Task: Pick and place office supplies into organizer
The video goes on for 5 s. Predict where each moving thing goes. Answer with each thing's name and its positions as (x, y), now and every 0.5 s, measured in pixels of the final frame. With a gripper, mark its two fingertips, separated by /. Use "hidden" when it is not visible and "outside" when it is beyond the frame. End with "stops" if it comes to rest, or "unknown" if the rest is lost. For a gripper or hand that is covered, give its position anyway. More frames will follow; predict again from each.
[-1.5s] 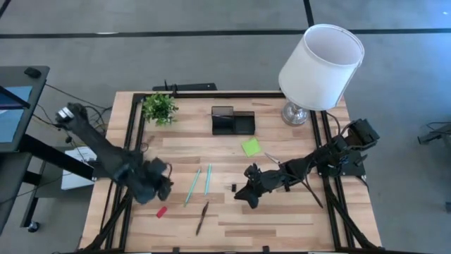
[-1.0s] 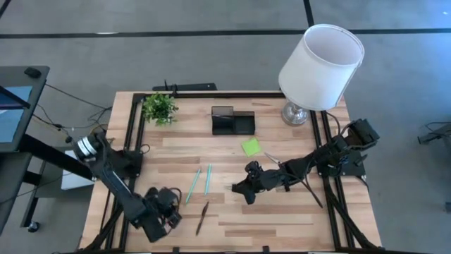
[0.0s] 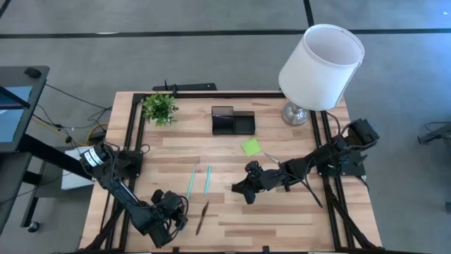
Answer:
teal pen: (190, 184) (190, 184) (189, 185) (189, 185) (189, 184) (190, 183) (197, 178) (205, 169) (209, 147) (212, 125) (216, 118)
robot's left gripper: (181, 201)/(184, 205) (181, 209)/(185, 211) (185, 200)/(189, 201) (181, 204)/(186, 206) (179, 200)/(183, 202) (178, 198)/(178, 199) (182, 191)/(182, 191) (198, 177)/(198, 177) (197, 138)/(197, 138) (203, 122)/(203, 122) (208, 120)/(208, 120)
robot's right gripper: (232, 189)/(233, 187) (233, 192)/(234, 189) (238, 196)/(239, 193) (239, 197)/(240, 194) (239, 197)/(240, 193) (239, 197)/(240, 193) (238, 197)/(240, 194) (242, 214)/(242, 211) (252, 223)/(253, 220) (247, 211)/(248, 208) (247, 211)/(248, 208)

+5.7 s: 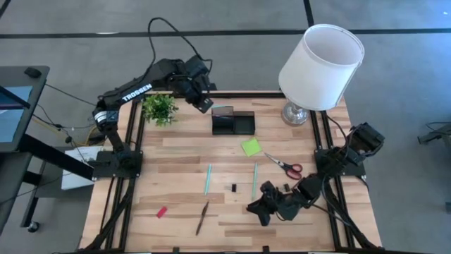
teal pen: (213, 106) (216, 111) (219, 114) stops
robot's left gripper: (205, 107)/(205, 107) (204, 110)/(204, 110) (213, 114)/(213, 114) (212, 105)/(215, 108) (211, 124)/(213, 127) (199, 187)/(202, 189) (194, 206)/(197, 208) (191, 220)/(195, 222) (195, 226)/(198, 228) stops

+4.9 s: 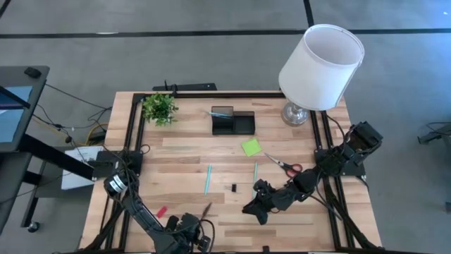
dark brown pen: (202, 218) (209, 207) (214, 200) (214, 200) (214, 200) hidden hidden hidden hidden hidden hidden
robot's left gripper: (197, 226)/(198, 227) (201, 199)/(201, 200) (206, 165)/(206, 165) (202, 203)/(202, 203) (206, 199)/(207, 200) (187, 171)/(188, 172) (172, 160)/(173, 161) stops
robot's right gripper: (242, 211)/(243, 209) (239, 215)/(239, 212) (244, 220)/(244, 217) (243, 215)/(243, 212) (241, 214)/(240, 210) (208, 204)/(208, 199) (198, 204)/(198, 199) (204, 198)/(204, 194) (204, 202)/(204, 197) (203, 198)/(204, 194) (203, 198)/(203, 193)

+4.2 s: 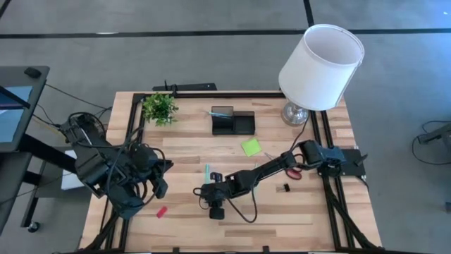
dark brown pen: hidden hidden hidden hidden hidden (210, 199) (201, 189) hidden hidden hidden hidden
robot's left gripper: (171, 161)/(173, 163) (171, 161)/(173, 163) (171, 161)/(173, 163) (171, 161)/(173, 163) (172, 161)/(173, 162) (172, 158)/(173, 160) (168, 147)/(169, 149) (162, 130)/(163, 132) (160, 123)/(161, 125) (160, 124)/(162, 126) (162, 127)/(163, 129)
robot's right gripper: (205, 202)/(205, 197) (203, 198)/(203, 193) (203, 199)/(204, 194) (204, 198)/(204, 195) (204, 198)/(204, 197) (197, 200)/(197, 199) (183, 173)/(183, 172) (191, 105)/(191, 104) (189, 89)/(190, 89) (209, 85)/(210, 84) (208, 91)/(209, 91)

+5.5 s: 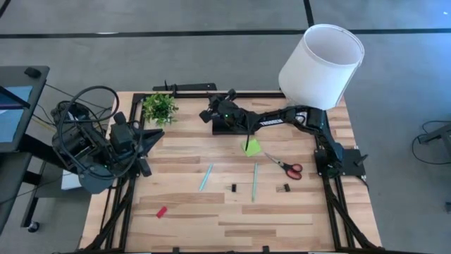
robot's left gripper: (163, 130)/(165, 132) (164, 131)/(165, 133) (164, 132)/(165, 134) (170, 144)/(171, 146) (179, 158)/(180, 159) (185, 187)/(187, 188) (203, 200)/(205, 200) (167, 177)/(169, 177) (187, 185)/(189, 186) (194, 189)/(196, 192) (193, 187)/(199, 192)
robot's right gripper: (208, 95)/(209, 94) (205, 104)/(208, 101) (199, 107)/(203, 103) (210, 126)/(214, 119) (231, 166)/(235, 161) (236, 171)/(239, 166) (235, 182)/(237, 176) (240, 185)/(241, 178) (239, 184)/(241, 177) (236, 176)/(239, 170) (233, 170)/(236, 164)

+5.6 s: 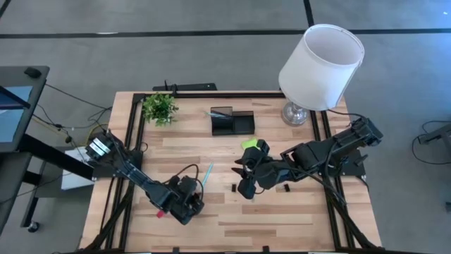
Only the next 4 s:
light blue pen: (206, 176) (204, 176) (202, 175) (200, 174) (202, 172) (203, 171) (200, 177) stops
robot's left gripper: (195, 187)/(201, 191) (194, 183)/(199, 188) (191, 181)/(192, 182) (191, 181)/(191, 181) (194, 178)/(194, 178) (194, 177)/(194, 177) (196, 181)/(196, 181) (193, 181)/(193, 181) (192, 181)/(192, 181)
robot's right gripper: (232, 169)/(235, 163) (232, 169)/(234, 163) (232, 169)/(234, 163) (232, 169)/(234, 163) (232, 170)/(235, 164) (236, 178)/(237, 171) (227, 177)/(226, 171) (205, 178)/(204, 172) (201, 177)/(200, 171)

